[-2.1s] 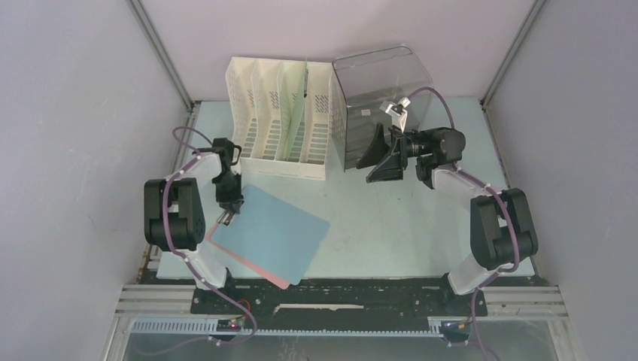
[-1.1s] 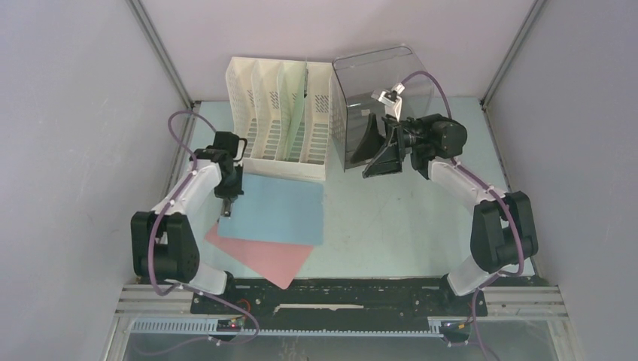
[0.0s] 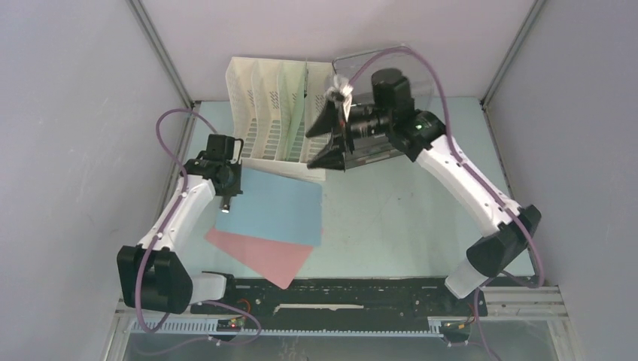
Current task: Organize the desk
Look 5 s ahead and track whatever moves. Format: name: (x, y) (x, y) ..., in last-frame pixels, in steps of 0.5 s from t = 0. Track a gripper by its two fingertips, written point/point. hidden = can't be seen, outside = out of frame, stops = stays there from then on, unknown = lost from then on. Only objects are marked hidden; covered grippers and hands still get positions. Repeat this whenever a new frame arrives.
blue clipboard: (270, 206) (275, 207) (278, 211) (279, 210) (279, 206) (280, 202) (288, 198) (292, 197) (291, 195) (276, 182) (259, 171)
robot's left gripper: (233, 193)/(233, 193) (239, 194)/(239, 194) (242, 197)/(242, 197) (242, 196)/(242, 196) (241, 196)/(243, 195) (217, 176)/(244, 167) (213, 182)/(229, 165) (251, 196)/(260, 176) (268, 184)/(268, 184) (249, 183)/(249, 183) (235, 160)/(235, 160)
robot's right gripper: (307, 164)/(305, 135) (299, 235)/(301, 206) (267, 254)/(272, 226) (270, 239)/(272, 227) (270, 229)/(270, 229) (273, 209)/(273, 209) (283, 201)/(283, 201) (287, 197)/(287, 197) (287, 200)/(287, 200) (271, 227)/(274, 200) (340, 250)/(326, 215)

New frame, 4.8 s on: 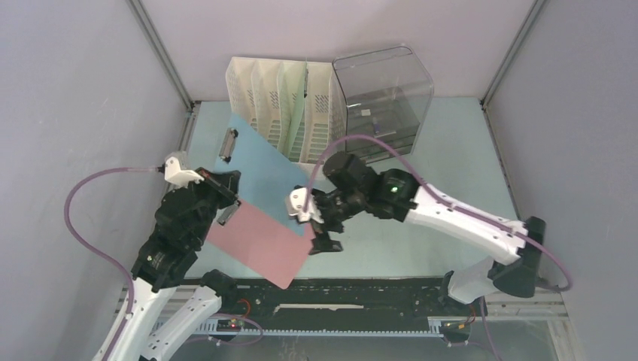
blue clipboard: (263, 176) (250, 163) (248, 140) (245, 115) (250, 98) (259, 90) (264, 91) (266, 97) (269, 103) stops
robot's left gripper: (239, 171)/(239, 171) (235, 143)/(235, 143) (238, 113)/(238, 113) (233, 82)/(233, 82) (247, 68)/(247, 68) (252, 59)/(252, 59) (256, 67)/(256, 67) (249, 89)/(271, 89) (234, 98)/(262, 95) (235, 156)/(257, 153) (234, 194)/(245, 196)
robot's right gripper: (309, 252)/(297, 219) (357, 233)/(348, 199) (359, 230)/(351, 197) (360, 228)/(352, 196) (360, 227)/(353, 195) (360, 228)/(353, 195) (359, 229)/(352, 197) (359, 232)/(351, 201) (357, 235)/(348, 204) stops

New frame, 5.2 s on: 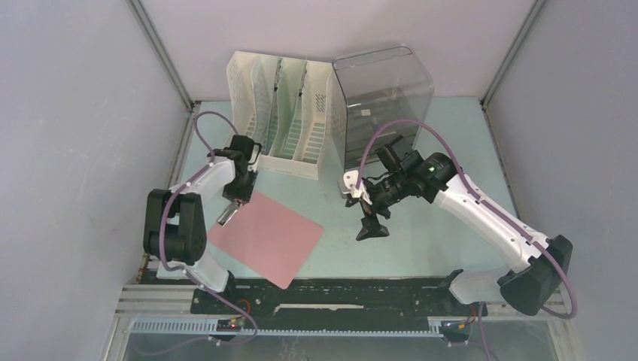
pink clipboard: (264, 236) (264, 236) (263, 235) (263, 235) (263, 234) (267, 231) (276, 219) (275, 197) (278, 179) (274, 187) (254, 202)
robot's left gripper: (234, 201)/(243, 203) (235, 210)/(239, 211) (234, 210)/(238, 211) (231, 207)/(235, 209) (230, 213)/(232, 214) (234, 213)/(234, 213) (243, 192)/(243, 192) (259, 158)/(259, 158) (287, 144)/(287, 144) (299, 145)/(299, 145) (221, 160)/(254, 160)
robot's right gripper: (356, 239)/(346, 208) (358, 242)/(346, 212) (357, 243)/(345, 213) (356, 243)/(345, 214) (356, 243)/(345, 214) (356, 244)/(344, 215) (356, 225)/(350, 198) (356, 212)/(353, 190) (363, 201)/(361, 181) stops

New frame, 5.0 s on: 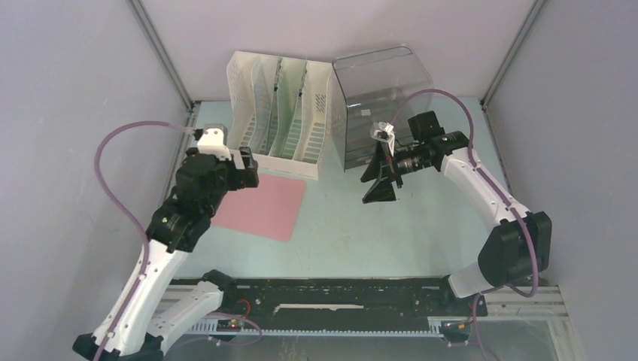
pink clipboard: (252, 203) (252, 203) (252, 203) (252, 203) (252, 203) (253, 203) (265, 206) (282, 211) (293, 216) (301, 215) (304, 214)
robot's left gripper: (224, 162)/(257, 162) (222, 182)/(247, 179) (209, 186)/(222, 184) (214, 187)/(221, 187) (214, 188)/(219, 187) (215, 191)/(219, 191) (228, 194)/(228, 194) (245, 206)/(245, 206) (251, 204)/(251, 204) (265, 201)/(265, 201) (269, 195)/(269, 195)
robot's right gripper: (363, 199)/(361, 180) (363, 200)/(361, 181) (362, 201)/(360, 182) (362, 201)/(360, 182) (362, 201)/(360, 182) (364, 200)/(361, 181) (365, 201)/(362, 181) (364, 202)/(361, 182) (356, 212)/(352, 192) (343, 205)/(342, 186) (320, 213)/(321, 191)

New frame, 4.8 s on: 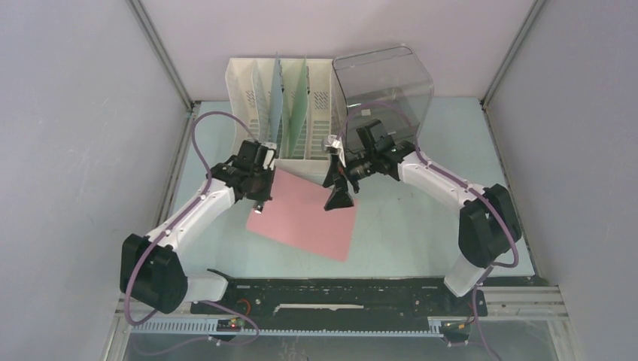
pink clipboard: (303, 213) (307, 215) (311, 213) (311, 221) (304, 219) (303, 211) (305, 207) (307, 203) (309, 197) (297, 188) (274, 181)
robot's left gripper: (268, 196)/(268, 196) (273, 201)/(273, 201) (276, 201)/(276, 201) (276, 201)/(276, 201) (255, 189)/(276, 187) (233, 191)/(250, 181) (252, 194)/(260, 178) (275, 197)/(284, 185) (283, 190)/(283, 190) (274, 187)/(274, 187) (256, 177)/(256, 177)
robot's right gripper: (325, 207)/(324, 186) (302, 245)/(305, 214) (288, 248)/(296, 223) (297, 237)/(297, 237) (293, 228)/(293, 228) (295, 216)/(295, 216) (299, 208)/(299, 208) (300, 207)/(300, 207) (301, 207)/(301, 207) (286, 229)/(302, 201) (299, 229)/(306, 193)

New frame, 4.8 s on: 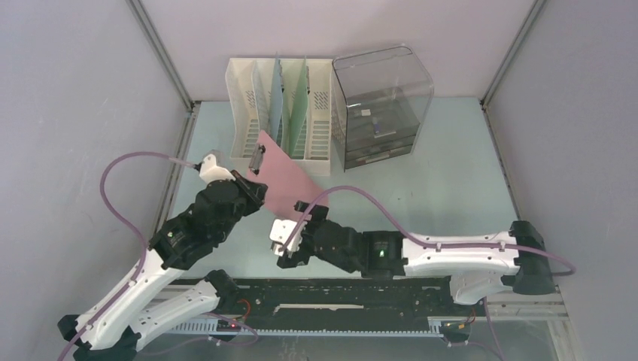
pink clipboard: (284, 183) (258, 178) (235, 172) (232, 142) (230, 121) (234, 106) (239, 102) (245, 102) (242, 102) stops
robot's left gripper: (266, 185)/(266, 185) (242, 166)/(242, 166) (223, 140)/(223, 140) (220, 112)/(220, 112) (218, 87)/(218, 87) (222, 70)/(222, 70) (229, 68)/(229, 68) (238, 72)/(238, 72) (237, 85)/(246, 85) (225, 93)/(247, 91) (232, 98)/(241, 96)
robot's right gripper: (285, 239)/(296, 206) (332, 219)/(337, 185) (345, 209)/(351, 178) (347, 209)/(353, 178) (348, 207)/(355, 176) (349, 204)/(357, 175) (351, 201)/(359, 173) (356, 195)/(366, 168) stops

